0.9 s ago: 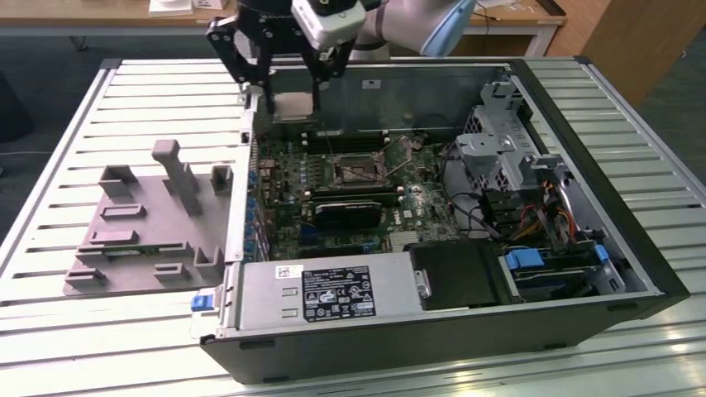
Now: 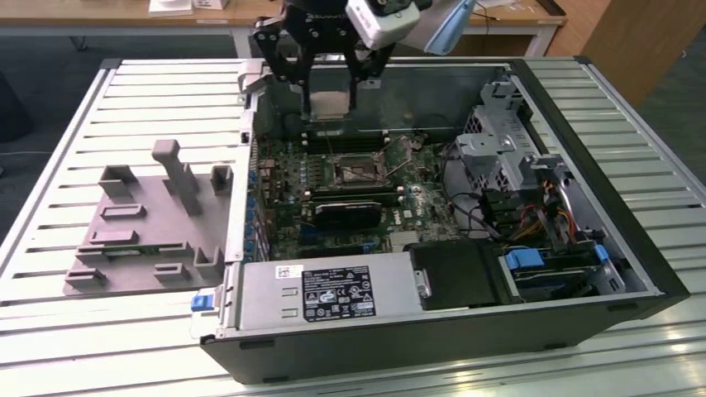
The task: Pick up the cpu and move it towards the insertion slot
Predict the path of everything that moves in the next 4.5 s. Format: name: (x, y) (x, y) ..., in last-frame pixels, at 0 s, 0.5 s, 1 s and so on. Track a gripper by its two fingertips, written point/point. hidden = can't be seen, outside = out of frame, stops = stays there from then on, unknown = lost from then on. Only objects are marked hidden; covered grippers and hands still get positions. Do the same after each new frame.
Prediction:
silver square cpu: (330, 105) (349, 104) (366, 104) (376, 104) (379, 101) (379, 98) (378, 94) (376, 90) (374, 87) (373, 84)
black robot gripper: (307, 111)/(353, 109) (327, 111)/(372, 108) (344, 111)/(389, 108) (354, 111)/(398, 108) (357, 109)/(400, 106) (357, 106)/(400, 102) (357, 101)/(399, 98) (356, 98)/(397, 95) (355, 94)/(395, 91) (354, 90)/(394, 88)

